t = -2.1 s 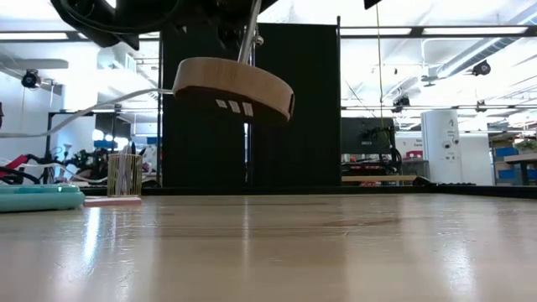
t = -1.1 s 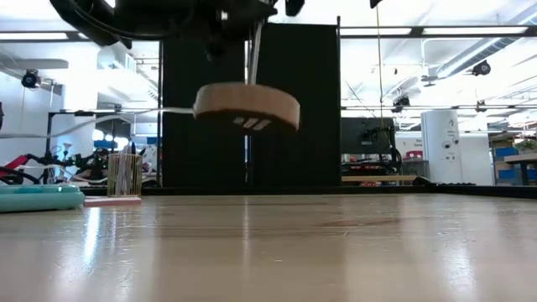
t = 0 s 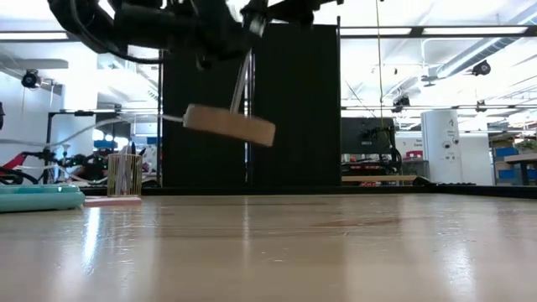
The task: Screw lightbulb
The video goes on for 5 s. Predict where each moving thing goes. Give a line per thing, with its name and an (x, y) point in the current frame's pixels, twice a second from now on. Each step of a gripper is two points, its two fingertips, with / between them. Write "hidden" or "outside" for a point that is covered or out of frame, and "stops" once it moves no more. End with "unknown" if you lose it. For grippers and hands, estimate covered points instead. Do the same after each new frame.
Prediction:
table lamp with round wooden base: (238, 85) (250, 49) (248, 30) (253, 37) (248, 65) (241, 63) (248, 44) (232, 56) (229, 55) (235, 66) (245, 60)
robot's left gripper: (261, 47)/(265, 43) (286, 3)/outside outside outside (270, 28)/(274, 25) (267, 42)/(271, 40) (277, 11)/(280, 7) (264, 21)/(266, 17) (259, 32)/(260, 29) (272, 27)/(273, 22) (279, 27)/(280, 22)
robot's right gripper: outside/(257, 11) outside outside outside outside (260, 3)/(269, 16) outside outside outside/(294, 27) outside outside

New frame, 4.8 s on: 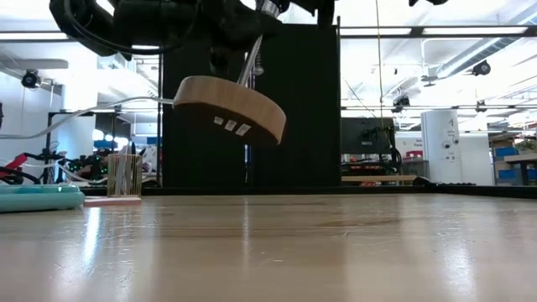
table lamp with round wooden base: (245, 64) (246, 55) (245, 54) (237, 72) (230, 96) (228, 102) (230, 101) (235, 101) (236, 84) (238, 68) (239, 72)
robot's left gripper: (280, 30)/(281, 25) (278, 24)/(280, 18) (277, 20)/(278, 15) (265, 38)/(268, 35) (257, 69)/(261, 69) (256, 73)/(259, 74) (255, 68)/(258, 68) (260, 70)/(263, 69) (250, 20)/(247, 16) (272, 14)/(270, 9) (265, 47)/(268, 45)
robot's right gripper: outside outside outside outside (257, 12)/(276, 28) (248, 15)/(265, 30) (253, 17)/(266, 28) (252, 18)/(261, 26) outside outside outside/(273, 4)

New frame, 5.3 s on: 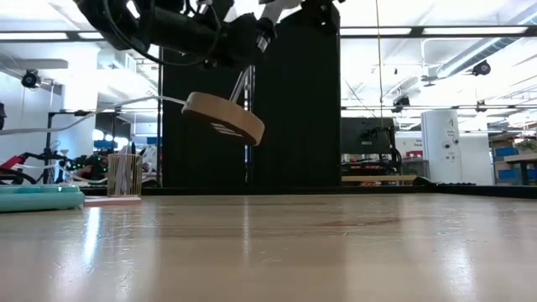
table lamp with round wooden base: (239, 82) (245, 85) (253, 74) (262, 55) (265, 49) (258, 59) (254, 63) (253, 66) (253, 68) (254, 69) (263, 66)
robot's left gripper: (264, 58)/(267, 58) (268, 62)/(271, 62) (280, 41)/(281, 39) outside (292, 6)/(291, 2) (284, 36)/(286, 34) (278, 41)/(281, 39) (278, 45)/(281, 43) (278, 47)/(280, 45) (278, 48)/(280, 46) (284, 41)/(286, 38)
robot's right gripper: outside/(280, 19) (266, 12)/(277, 23) outside outside outside outside/(286, 8) outside/(298, 8) outside/(288, 18) outside/(285, 17) outside/(278, 9) outside

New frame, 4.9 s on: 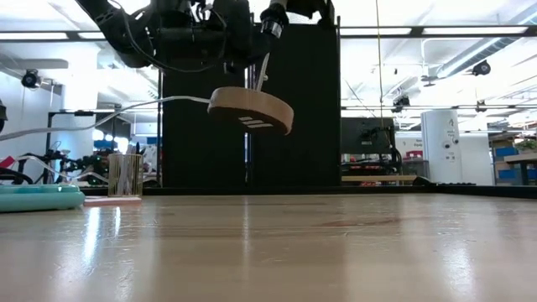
table lamp with round wooden base: (261, 70) (273, 48) (285, 25) (281, 33) (274, 49) (269, 52) (267, 53) (266, 54) (268, 51) (271, 46) (277, 36)
robot's left gripper: (282, 45)/(284, 42) (289, 5)/(287, 0) outside outside (299, 21)/(302, 17) (291, 28)/(295, 26) (290, 31)/(293, 29) (288, 31)/(292, 28) (287, 32)/(291, 29) (288, 32)/(292, 29) (305, 3)/outside
robot's right gripper: outside/(272, 3) outside outside outside outside outside outside outside outside outside outside

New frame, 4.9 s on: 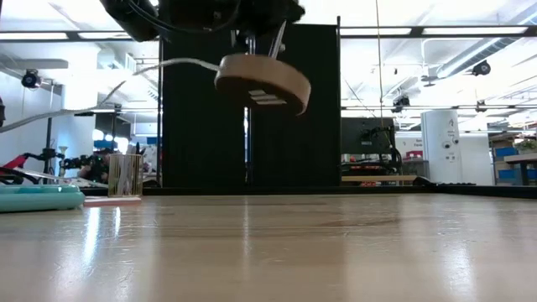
table lamp with round wooden base: (274, 43) (292, 8) (290, 3) (295, 10) (290, 39) (290, 102) (285, 122) (284, 131) (281, 143) stops
white light bulb: hidden hidden hidden hidden (338, 2) (368, 79) (413, 160) (463, 171) (482, 177) stops
robot's left gripper: (300, 15)/(303, 11) outside outside outside (318, 1)/outside (319, 63)/(321, 60) (315, 86)/(316, 83) (312, 99)/(314, 98) (305, 117)/(308, 117) (295, 134)/(302, 133) (259, 123)/(266, 117)
robot's right gripper: outside outside outside outside outside (373, 89)/(374, 94) (418, 174)/(424, 173) (465, 184)/(476, 182) (490, 192)/(505, 189) (484, 193)/(499, 190) (496, 198)/(514, 195)

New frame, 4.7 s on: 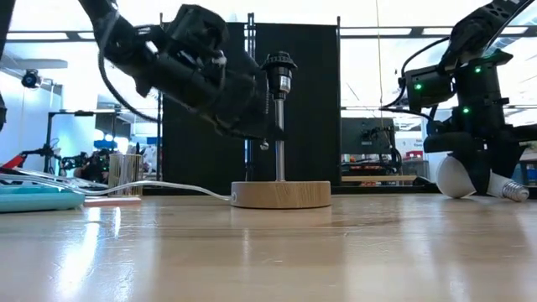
white light bulb: (478, 177) (484, 175) (488, 174) (490, 174) stops
robot's left gripper: (279, 141)/(287, 139) (248, 109)/(253, 101) (241, 75)/(245, 60) (250, 50)/(255, 31) (248, 16)/outside outside outside (145, 13)/outside (135, 31)/outside (131, 43)/(101, 10) (144, 68)/(126, 44)
robot's right gripper: (486, 194)/(501, 191) (496, 198)/(516, 194) (490, 196)/(523, 188) (473, 180)/(510, 171) (455, 135)/(486, 128) (371, 61)/(379, 71) (357, 2)/(357, 3) (404, 57)/(404, 57) (423, 54)/(423, 54) (441, 59)/(441, 60) (473, 18)/(473, 18)

